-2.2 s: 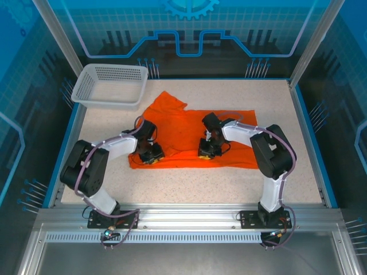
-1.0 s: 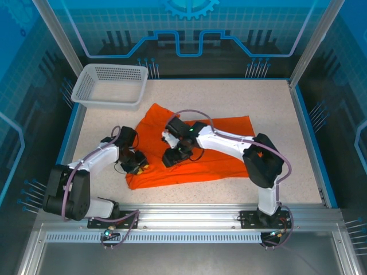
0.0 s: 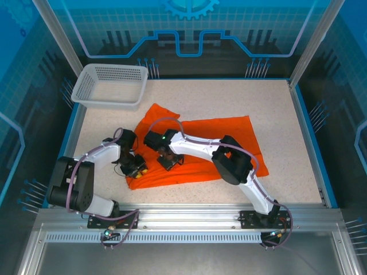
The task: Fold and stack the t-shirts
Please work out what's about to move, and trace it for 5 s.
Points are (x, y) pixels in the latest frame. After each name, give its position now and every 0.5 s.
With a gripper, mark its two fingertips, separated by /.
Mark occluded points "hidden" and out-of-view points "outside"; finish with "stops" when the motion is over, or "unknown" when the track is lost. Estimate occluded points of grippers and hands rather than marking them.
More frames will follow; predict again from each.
robot's left gripper: (134, 172)/(138, 170) (134, 172)/(137, 170) (132, 158)/(138, 154) (143, 103)/(155, 98) (148, 98)/(159, 97) (146, 100)/(157, 100) (147, 100)/(156, 100) (147, 100)/(150, 100) (148, 100)/(149, 100) (154, 100)/(154, 100) (153, 96)/(153, 96)
robot's right gripper: (168, 164)/(174, 158) (178, 146)/(188, 143) (181, 137)/(194, 136) (239, 109)/(250, 117) (239, 109)/(249, 116) (238, 109)/(247, 116) (242, 109)/(250, 115) (247, 112)/(254, 118) (247, 114)/(252, 118) (250, 116)/(250, 117) (249, 116)/(250, 116)

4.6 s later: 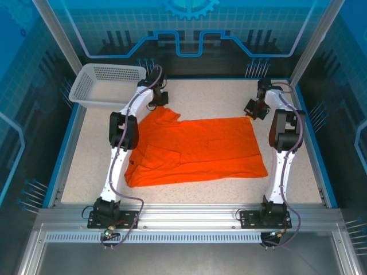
orange t-shirt: (190, 150) (190, 149) (192, 151) (192, 156) (193, 161) (193, 161) (193, 161) (195, 158) stops
robot's left gripper: (155, 99)/(155, 99) (152, 96)/(152, 96) (146, 112)/(146, 112) (130, 142)/(130, 142) (109, 154)/(121, 146) (122, 137)/(133, 131) (128, 138)/(135, 135) (121, 138)/(121, 138) (109, 137)/(117, 132) (141, 129)/(145, 127) (145, 141)/(149, 139)
robot's right gripper: (249, 116)/(249, 116) (250, 115)/(251, 115) (254, 127)/(254, 127) (260, 140)/(260, 140) (262, 140)/(267, 145) (242, 135)/(247, 139) (237, 138)/(243, 141) (241, 135)/(247, 138) (241, 127)/(249, 134) (184, 129)/(190, 131) (162, 141)/(168, 142)

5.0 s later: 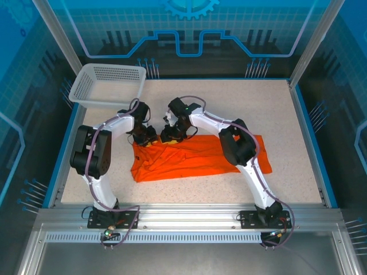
orange t-shirt: (197, 156) (197, 156) (197, 156) (197, 156) (197, 156) (197, 156) (202, 155) (207, 153) (211, 151) (213, 148) (216, 149)
robot's left gripper: (145, 141)/(149, 139) (143, 142)/(147, 141) (143, 142)/(147, 141) (142, 143)/(146, 141) (141, 143)/(145, 141) (141, 142)/(146, 140) (140, 132)/(149, 129) (157, 135)/(163, 133) (188, 107)/(196, 105) (171, 105)/(181, 102) (168, 120)/(176, 118)
robot's right gripper: (162, 141)/(168, 142) (163, 149)/(168, 149) (163, 151)/(167, 150) (166, 151)/(168, 150) (173, 164)/(175, 162) (182, 164)/(189, 160) (212, 135)/(219, 138) (236, 145)/(242, 150) (239, 162)/(246, 171) (221, 159)/(232, 162) (213, 177)/(223, 179)

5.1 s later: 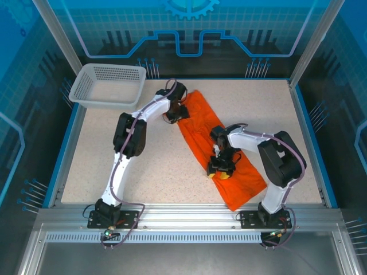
orange t-shirt: (217, 149) (207, 143) (198, 137) (198, 137) (198, 137) (198, 137) (199, 138) (199, 140) (199, 139) (200, 132) (201, 124)
robot's left gripper: (172, 116)/(180, 114) (183, 97)/(191, 93) (166, 84)/(179, 74) (154, 134)/(166, 127) (155, 178)/(165, 172) (160, 183)/(168, 180) (162, 179)/(165, 178) (161, 180)/(161, 180) (160, 184)/(160, 184) (165, 151)/(165, 151) (175, 117)/(175, 117)
robot's right gripper: (210, 176)/(220, 178) (182, 160)/(192, 165) (169, 144)/(182, 150) (209, 172)/(222, 179) (207, 185)/(216, 189) (202, 185)/(209, 188) (206, 188)/(207, 189) (211, 191)/(211, 191) (213, 193)/(214, 193) (217, 171)/(218, 171) (218, 138)/(218, 139)

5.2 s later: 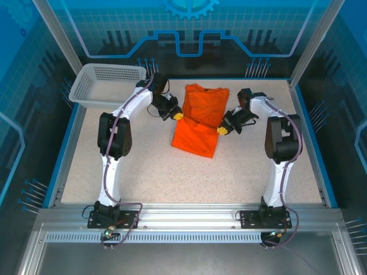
orange t-shirt: (201, 120) (202, 118) (201, 116) (200, 116) (200, 116) (191, 132) (180, 148) stops
robot's left gripper: (177, 115)/(177, 115) (179, 109)/(179, 109) (174, 108)/(177, 105) (160, 105)/(167, 99) (179, 132)/(183, 130) (171, 158)/(176, 157) (157, 182)/(164, 180) (163, 160)/(169, 159) (161, 144)/(170, 142) (151, 131)/(162, 128) (149, 186)/(157, 182)
robot's right gripper: (219, 132)/(219, 132) (221, 124)/(221, 124) (218, 117)/(221, 121) (221, 117)/(228, 126) (199, 141)/(200, 142) (198, 160)/(199, 160) (199, 180)/(201, 181) (194, 158)/(196, 158) (192, 144)/(193, 144) (198, 140)/(207, 144) (202, 178)/(210, 180)

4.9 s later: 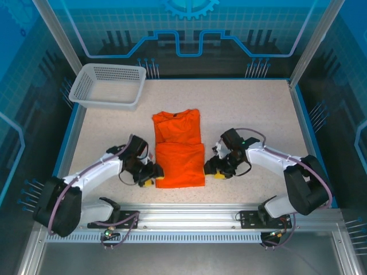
orange t-shirt: (179, 150) (179, 149) (179, 149) (178, 146) (178, 143) (177, 138) (177, 135) (177, 138) (179, 146) (183, 154) (185, 156)
robot's left gripper: (147, 178)/(157, 174) (153, 186)/(160, 181) (155, 180)/(155, 180) (154, 187)/(154, 187) (158, 145)/(158, 145) (153, 119)/(156, 115) (147, 110)/(155, 101) (154, 146)/(165, 141) (148, 163)/(159, 159) (145, 149)/(155, 144) (158, 134)/(163, 131)
robot's right gripper: (204, 173)/(213, 176) (199, 182)/(206, 184) (200, 181)/(201, 181) (204, 188)/(204, 188) (197, 146)/(197, 146) (194, 119)/(195, 120) (199, 109)/(206, 117) (179, 134)/(182, 137) (186, 156)/(189, 157) (189, 149)/(197, 151) (201, 124)/(213, 128)

